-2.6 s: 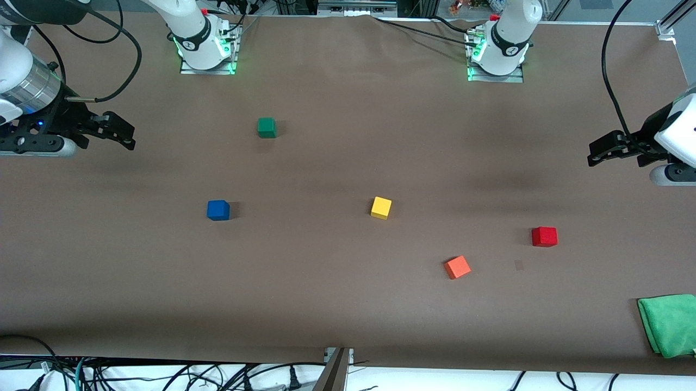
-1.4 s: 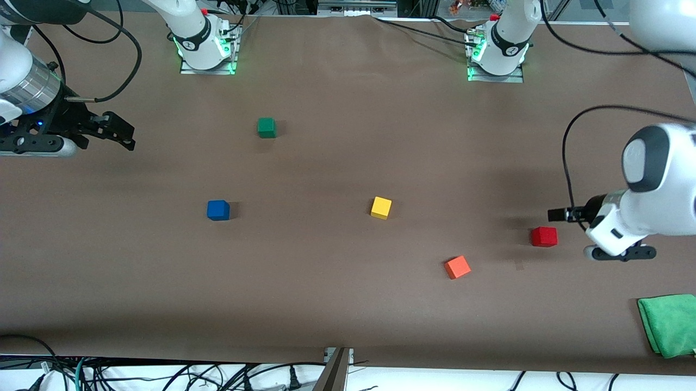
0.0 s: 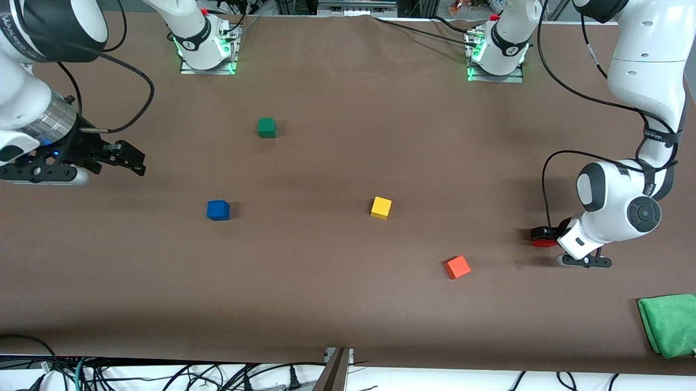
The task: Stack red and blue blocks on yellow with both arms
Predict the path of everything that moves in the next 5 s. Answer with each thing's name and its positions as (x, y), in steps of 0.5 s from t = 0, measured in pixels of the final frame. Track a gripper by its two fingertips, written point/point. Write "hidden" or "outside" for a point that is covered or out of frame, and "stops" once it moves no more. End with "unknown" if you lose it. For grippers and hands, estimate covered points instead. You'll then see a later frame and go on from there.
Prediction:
red block: (545, 237) (541, 237) (515, 233) (465, 221) (414, 210) (384, 203) stops
blue block: (219, 210) (219, 210) (219, 210) (219, 210) (219, 210) (224, 211) (236, 214) (281, 210) (350, 198) (374, 195) (380, 194)
robot's left gripper: (532, 238)/(561, 240) (533, 236)/(550, 238) (504, 235)/(522, 239) (418, 207)/(436, 212) (378, 196)/(396, 200) (373, 198)/(389, 203) (373, 209)/(404, 216) (434, 229)/(471, 230) (537, 183)/(582, 181) (594, 155)/(639, 152) (586, 156)/(630, 154)
robot's right gripper: (102, 171)/(142, 172) (126, 197)/(161, 195) (169, 215)/(200, 213) (202, 225)/(230, 226) (207, 214)/(232, 216) (212, 210)/(228, 211) (212, 216)/(230, 216) (263, 213)/(282, 216) (348, 188)/(366, 195) (367, 190)/(384, 195) (372, 189)/(389, 194)

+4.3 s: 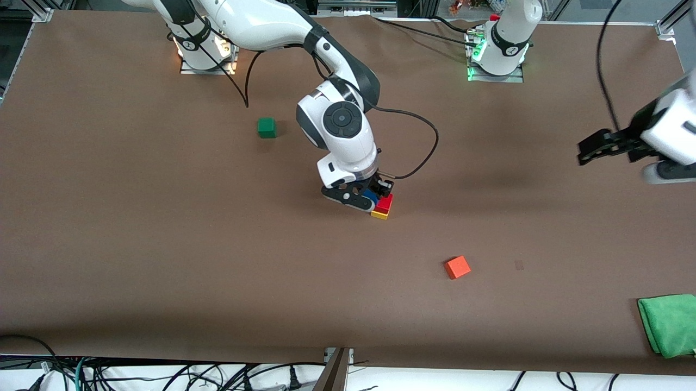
robot's right gripper: (362, 190)/(379, 195) (371, 189)/(388, 194) (374, 191)/(391, 196) (372, 191)/(393, 198) (359, 192)/(388, 202) (283, 203)/(317, 214) (189, 186)/(228, 191) (121, 147)/(158, 150) (114, 146)/(151, 149) (98, 149)/(136, 150) (95, 148)/(135, 149)

